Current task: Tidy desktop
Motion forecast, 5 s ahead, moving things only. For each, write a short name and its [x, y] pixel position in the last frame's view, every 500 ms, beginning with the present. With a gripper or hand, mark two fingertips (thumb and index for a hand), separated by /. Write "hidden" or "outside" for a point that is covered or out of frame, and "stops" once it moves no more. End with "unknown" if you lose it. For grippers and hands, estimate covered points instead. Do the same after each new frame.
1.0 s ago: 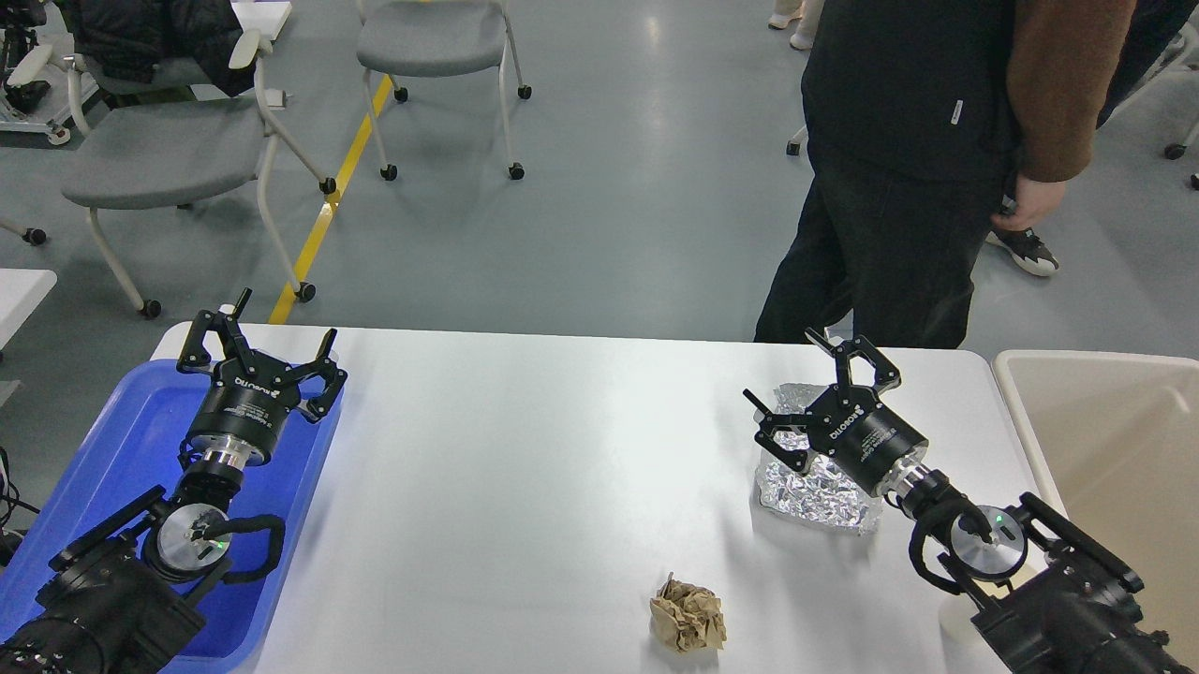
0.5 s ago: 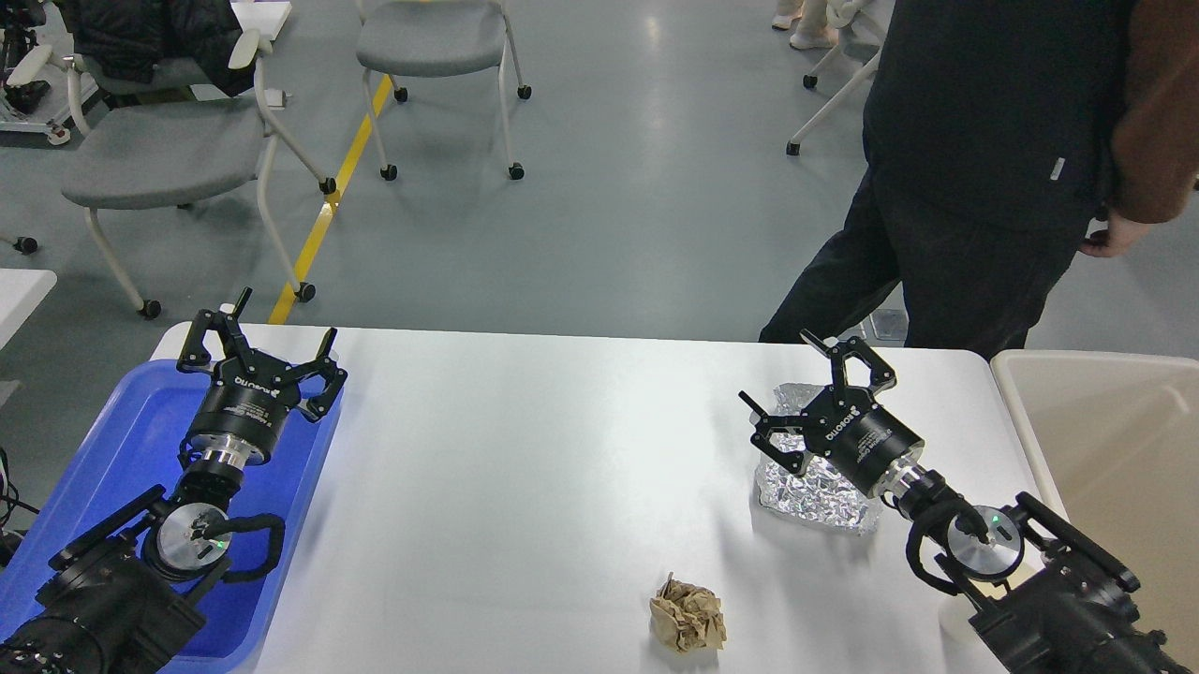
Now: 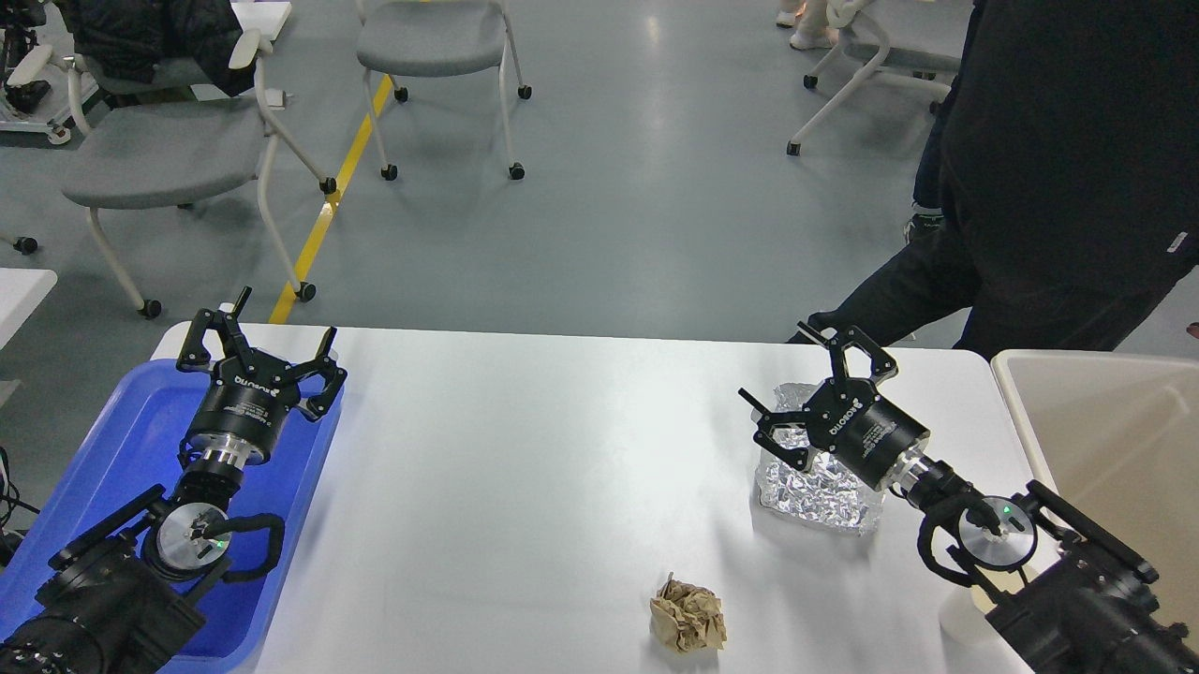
white paper cup: [995, 601] [995, 601] [995, 601] [995, 601] [995, 601] [995, 601] [995, 601] [995, 601] [995, 602] [1035, 552] [1095, 447]
robot's right gripper: [804, 325]/[749, 383] [839, 303]/[795, 374] [818, 349]/[807, 429] [809, 428]/[844, 483] [941, 431]/[999, 467] [1001, 508]/[1075, 524] [1010, 554]/[1088, 560] [996, 578]/[1072, 584] [1007, 586]/[1009, 587] [1026, 583]/[1026, 583] [1088, 485]/[1088, 485]

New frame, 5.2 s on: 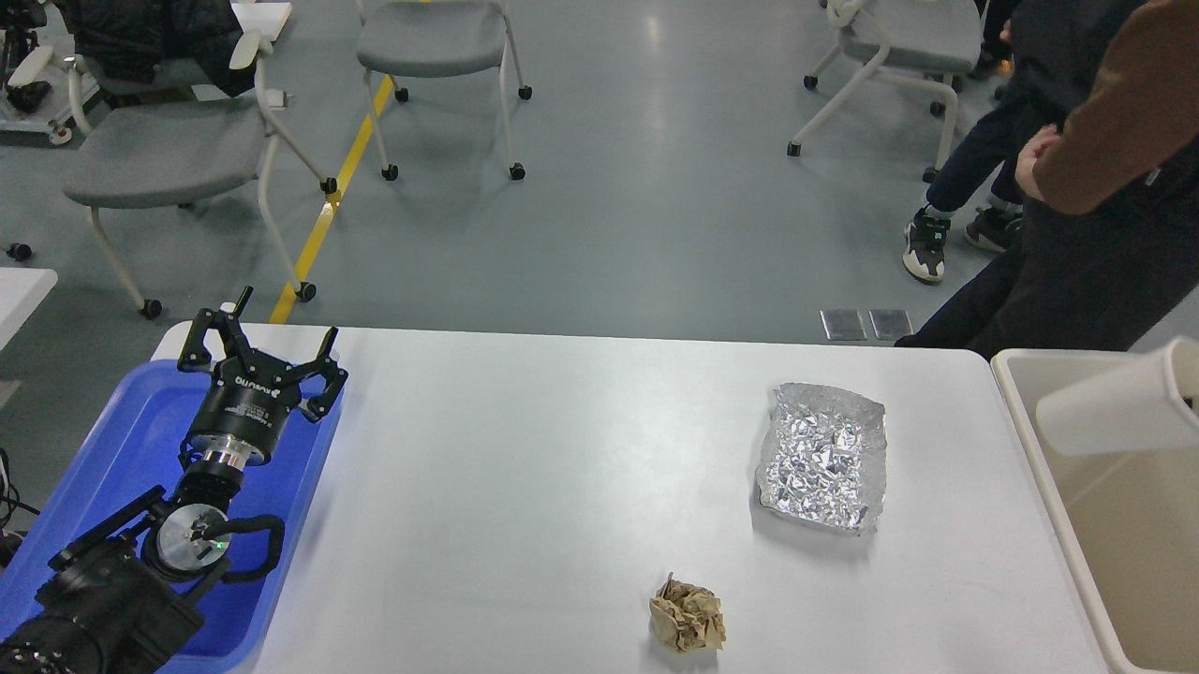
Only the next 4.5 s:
white paper cup: [1120, 403] [1170, 342] [1170, 366] [1156, 426] hidden hidden hidden hidden hidden hidden
human hand: [1055, 131]/[1036, 189] [1045, 194]/[1048, 220] [1192, 247]/[1178, 268] outside outside outside [1000, 115]/[990, 128] [1034, 140]/[1027, 155] [1012, 141]/[1000, 153] [1053, 152]/[1040, 169]
robot's right gripper: [1132, 416]/[1132, 416] outside outside [1197, 444]/[1197, 444] [1189, 501]/[1189, 501] [1195, 468]/[1161, 536] [1190, 442]/[1155, 509] [1145, 270]/[1083, 332] [992, 150]/[915, 208] [839, 235]/[774, 284]

